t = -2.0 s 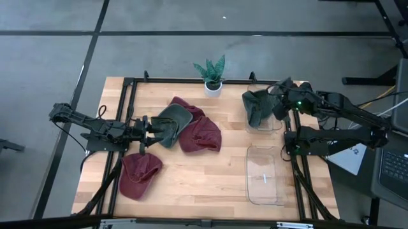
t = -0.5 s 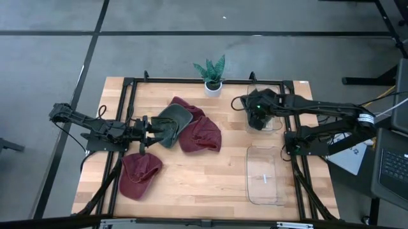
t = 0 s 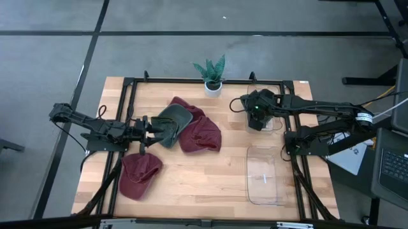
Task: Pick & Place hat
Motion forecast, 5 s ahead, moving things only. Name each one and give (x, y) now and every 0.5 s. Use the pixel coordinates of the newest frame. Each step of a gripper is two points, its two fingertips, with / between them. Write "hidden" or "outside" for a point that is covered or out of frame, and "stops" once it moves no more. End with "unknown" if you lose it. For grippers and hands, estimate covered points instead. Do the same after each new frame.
robot's right gripper: (252, 110)/(253, 108) (251, 110)/(255, 101) (257, 113)/(260, 104) (260, 119)/(263, 109) (248, 130)/(248, 118) (226, 142)/(225, 130) (203, 140)/(201, 129) (184, 140)/(183, 129) (182, 143)/(179, 133) (180, 137)/(177, 128) (182, 126)/(181, 123)

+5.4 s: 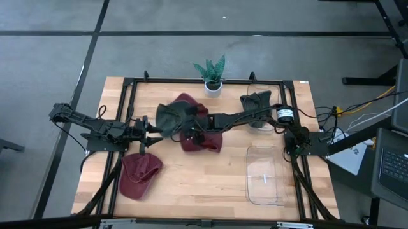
dark green cap: (173, 118) (182, 119) (190, 119) (198, 119) (212, 134) (219, 139) (216, 141) (214, 140) (208, 132) (204, 137) (205, 142)
robot's right gripper: (186, 122)/(186, 121) (192, 116)/(192, 116) (203, 116)/(203, 116) (216, 123)/(216, 123) (229, 136)/(229, 136) (234, 142)/(234, 142) (232, 145)/(232, 145) (231, 147)/(231, 147) (224, 133)/(224, 133) (219, 143)/(218, 142) (221, 152)/(219, 148)

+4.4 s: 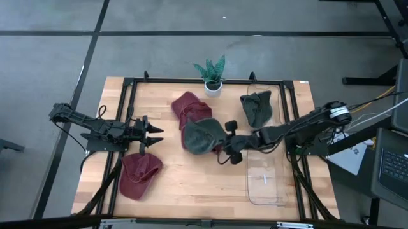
maroon cap: (202, 136) (201, 137) (201, 137) (201, 137) (201, 137) (201, 137) (203, 135) (202, 135) (196, 139) (188, 143) (184, 144)
robot's right gripper: (219, 141)/(219, 140) (220, 151)/(219, 148) (222, 154)/(222, 146) (207, 156)/(208, 147) (187, 160)/(190, 152) (185, 155)/(189, 148) (191, 154)/(194, 147) (194, 152)/(194, 152) (190, 148)/(190, 148) (184, 142)/(184, 142) (187, 140)/(187, 139)

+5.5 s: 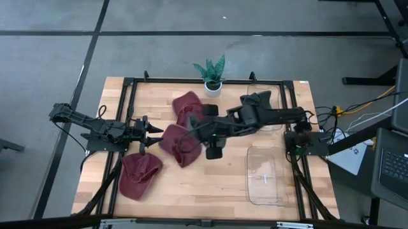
dark green cap: (207, 132) (216, 135) (230, 132) (241, 126) (253, 115) (267, 103) (280, 91) (284, 97) (277, 102) (266, 104) (261, 106)
robot's right gripper: (199, 132)/(199, 132) (213, 133)/(212, 133) (228, 130)/(228, 130) (240, 123)/(240, 122) (253, 104)/(253, 104) (270, 81)/(270, 81) (285, 77)/(285, 77) (288, 82)/(288, 82) (277, 92)/(277, 92) (249, 103)/(250, 103) (239, 110)/(239, 110)

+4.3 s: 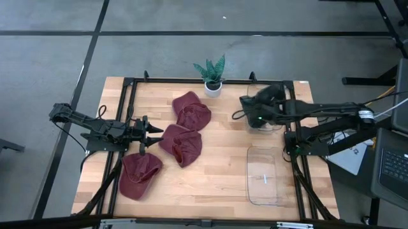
dark green cap: (268, 104) (263, 106) (258, 108) (252, 109) (251, 109) (252, 109) (252, 110) stops
dark green cap: (256, 109) (254, 110) (251, 111) (248, 112) stops
robot's right gripper: (260, 101)/(260, 101) (240, 110)/(240, 110) (238, 111)/(239, 109) (238, 114)/(238, 112) (233, 114)/(237, 106) (233, 113)/(238, 106) (246, 119)/(252, 113) (247, 121)/(252, 114) (239, 121)/(244, 114) (243, 116)/(248, 109) (255, 117)/(257, 108)

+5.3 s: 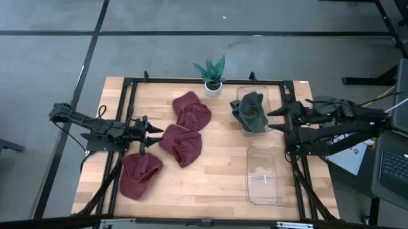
robot's left gripper: (164, 132)/(164, 139) (164, 132)/(164, 139) (164, 132)/(164, 139) (164, 132)/(164, 139) (164, 132)/(164, 139) (164, 132)/(164, 139) (164, 132)/(164, 139) (164, 130)/(164, 137) (164, 130)/(164, 137) (164, 134)/(164, 140) (167, 122)/(169, 128)
robot's right gripper: (267, 125)/(266, 115) (283, 125)/(281, 116) (273, 132)/(270, 122) (263, 125)/(264, 115) (257, 141)/(255, 131) stops

